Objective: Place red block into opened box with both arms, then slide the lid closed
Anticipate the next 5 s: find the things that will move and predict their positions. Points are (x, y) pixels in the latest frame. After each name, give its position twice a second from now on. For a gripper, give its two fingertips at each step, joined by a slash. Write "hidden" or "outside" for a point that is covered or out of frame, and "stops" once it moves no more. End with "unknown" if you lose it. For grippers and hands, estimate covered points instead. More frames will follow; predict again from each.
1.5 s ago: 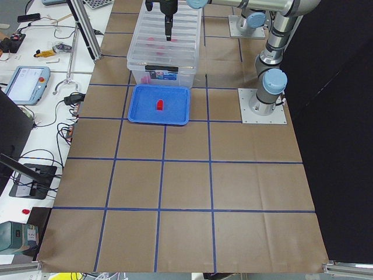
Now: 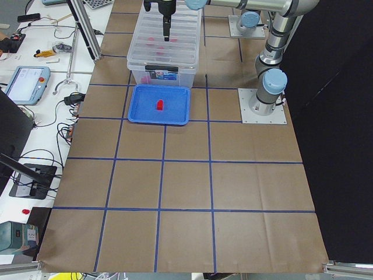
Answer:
clear ribbed plastic lid: (167, 30) (167, 30) (167, 30) (167, 29) (168, 26) (168, 23) (169, 20) (169, 16) (169, 15) stops
robot's left gripper: (167, 41)/(168, 29) (166, 41)/(168, 29) (166, 40)/(167, 28) (166, 40)/(168, 28) (167, 40)/(168, 28) (165, 41)/(169, 30) (163, 46)/(172, 35) (158, 47)/(174, 41) (153, 58)/(171, 56) (153, 74)/(170, 74) (155, 90)/(171, 91)
robot's right gripper: outside (178, 0)/outside (181, 4)/outside (181, 3)/outside (182, 1)/outside outside outside outside outside outside outside

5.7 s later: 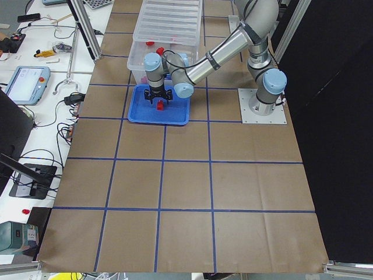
red block: (160, 105) (157, 101) (154, 97) (155, 79) (157, 55) (162, 59) (166, 63) hidden hidden hidden hidden
robot's left gripper: (153, 102)/(168, 102) (155, 106)/(164, 106) (153, 102)/(159, 102) (151, 83)/(158, 83) (155, 57)/(161, 57) (162, 58)/(168, 57) (165, 68)/(171, 67) (165, 72)/(170, 72) (163, 73)/(170, 72) (161, 62)/(175, 60) (164, 48)/(180, 45)

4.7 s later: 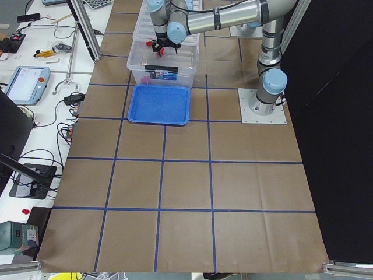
clear ribbed plastic lid: (170, 13) (170, 13) (170, 13) (170, 13) (170, 13) (170, 13) (170, 13) (169, 16) (169, 18) (169, 21) (168, 24)
robot's left gripper: (162, 56)/(177, 54) (165, 46)/(181, 41) (170, 42)/(185, 36) (169, 43)/(178, 34) (168, 42)/(171, 31) stops

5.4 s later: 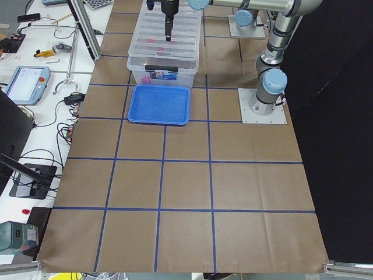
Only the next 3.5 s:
robot's right gripper: outside outside (186, 2)/outside outside outside stops

